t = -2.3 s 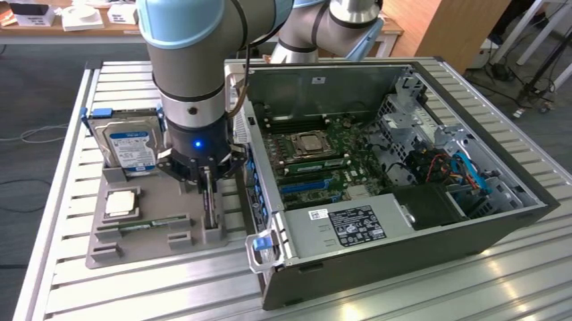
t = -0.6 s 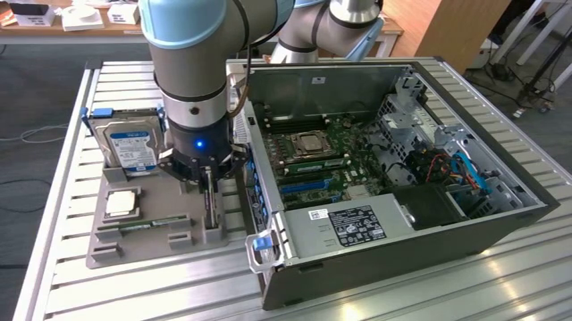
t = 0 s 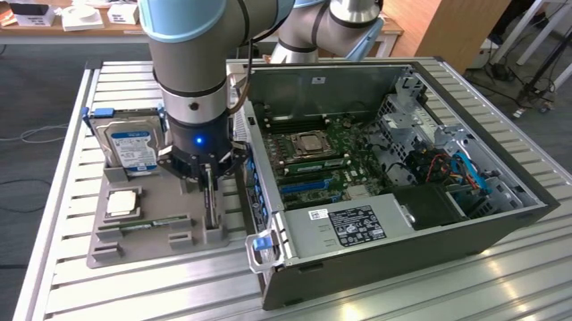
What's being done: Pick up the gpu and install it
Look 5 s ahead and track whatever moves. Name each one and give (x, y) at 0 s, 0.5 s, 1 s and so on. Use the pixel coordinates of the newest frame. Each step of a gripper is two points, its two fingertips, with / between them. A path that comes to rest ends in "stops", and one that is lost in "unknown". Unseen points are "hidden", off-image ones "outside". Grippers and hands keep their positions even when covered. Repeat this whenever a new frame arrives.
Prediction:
graphics card: (208, 182) (208, 181) (208, 181) (208, 181) (208, 180) (208, 179) (208, 178) (207, 175) (207, 173) (206, 170) (206, 167)
black two-finger gripper: (200, 190)/(216, 188) (200, 189)/(216, 187) (200, 188)/(216, 187) (200, 188)/(216, 187) (200, 188)/(216, 186) (200, 187)/(216, 185) (200, 185)/(216, 184) (199, 183)/(216, 182) (199, 181)/(215, 179) (198, 178)/(215, 177) (198, 175)/(215, 174)

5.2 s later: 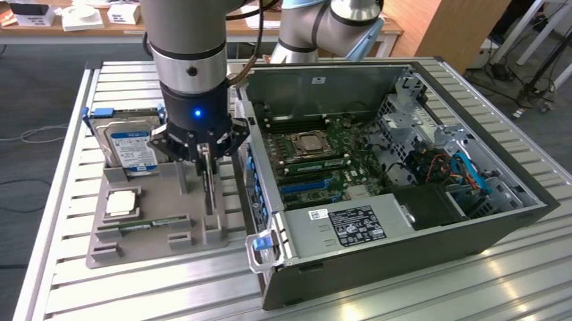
graphics card: (206, 166) (206, 163) (205, 160) (205, 156) (204, 152) (204, 149) (203, 142) (203, 136) (203, 131) (202, 126) (202, 120)
black two-finger gripper: (198, 174)/(214, 173) (198, 171)/(214, 170) (197, 168)/(214, 166) (197, 164)/(214, 163) (197, 161)/(214, 159) (197, 157)/(214, 155) (196, 150)/(213, 148) (195, 143)/(213, 142) (194, 138)/(213, 136) (193, 134)/(212, 132) (193, 128)/(211, 127)

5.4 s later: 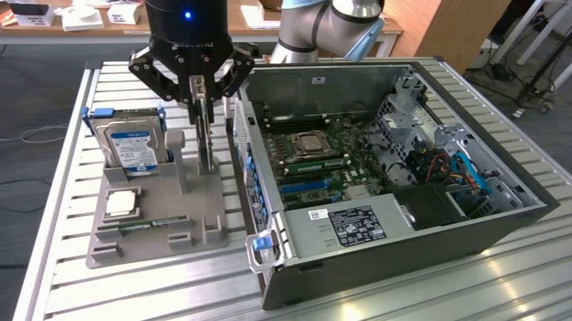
graphics card: (201, 115) (201, 108) (200, 103) (199, 97) (198, 92) (198, 88) (198, 85) (199, 85) (204, 84) (213, 83) (222, 83)
black two-finger gripper: (192, 123)/(211, 122) (191, 117)/(211, 115) (190, 111)/(210, 110) (190, 105)/(210, 104) (189, 100)/(210, 98) (189, 95)/(209, 94) (189, 92)/(209, 90) (190, 92)/(210, 90) (195, 91)/(215, 90) (203, 91)/(223, 90) (212, 90)/(233, 89)

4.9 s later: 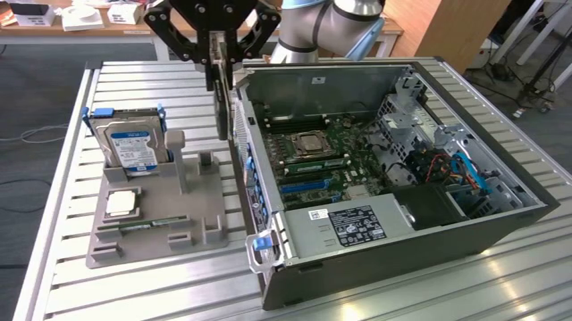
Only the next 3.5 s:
graphics card: (220, 83) (231, 83) (242, 83) (253, 83) (263, 83) (274, 83) (285, 82) (295, 82)
black two-finger gripper: (210, 90)/(231, 89) (221, 90)/(241, 89) (232, 89)/(252, 88) (243, 89)/(263, 88) (254, 88)/(273, 87) (265, 88)/(284, 87) (276, 87)/(295, 86) (287, 87)/(306, 86)

